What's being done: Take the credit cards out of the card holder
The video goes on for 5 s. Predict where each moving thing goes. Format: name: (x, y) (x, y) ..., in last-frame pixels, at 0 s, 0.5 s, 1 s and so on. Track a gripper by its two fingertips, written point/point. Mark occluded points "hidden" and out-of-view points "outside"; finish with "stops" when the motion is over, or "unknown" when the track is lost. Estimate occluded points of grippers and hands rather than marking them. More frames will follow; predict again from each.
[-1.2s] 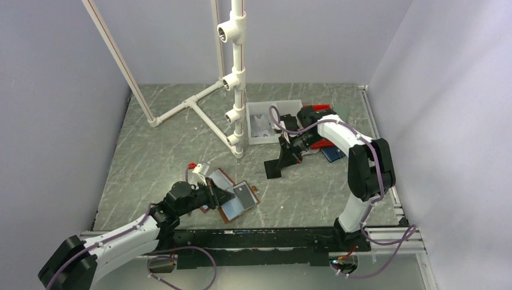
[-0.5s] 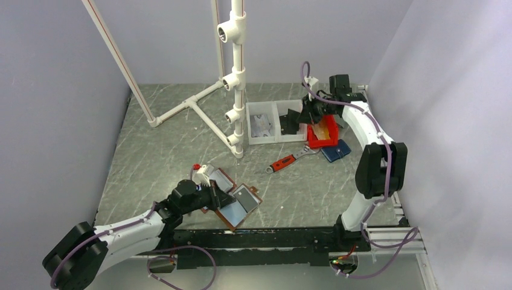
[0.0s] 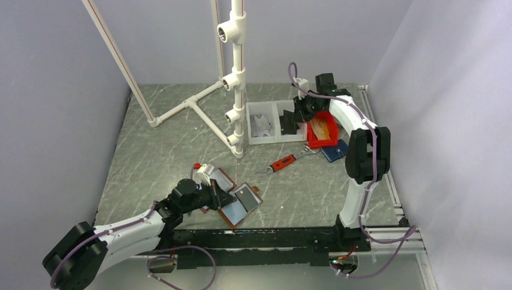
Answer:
brown card holder: (239, 204) (239, 204) (240, 204) (245, 200) (249, 198) stops
robot's left gripper: (236, 198)/(236, 198) (236, 198)/(236, 198) (237, 198)/(237, 198) (242, 194)/(242, 194) (244, 191)/(248, 190) (216, 181)/(231, 181) (191, 149)/(213, 149) (167, 143)/(188, 138) (168, 150)/(191, 149) stops
robot's right gripper: (292, 121)/(292, 121) (300, 116)/(304, 115) (300, 120)/(304, 117) (307, 136)/(312, 127) (306, 139)/(311, 129) (310, 139)/(316, 127) (318, 138)/(328, 122) (324, 133)/(340, 121) (330, 138)/(348, 131) (332, 135)/(349, 130) (333, 133)/(349, 130)

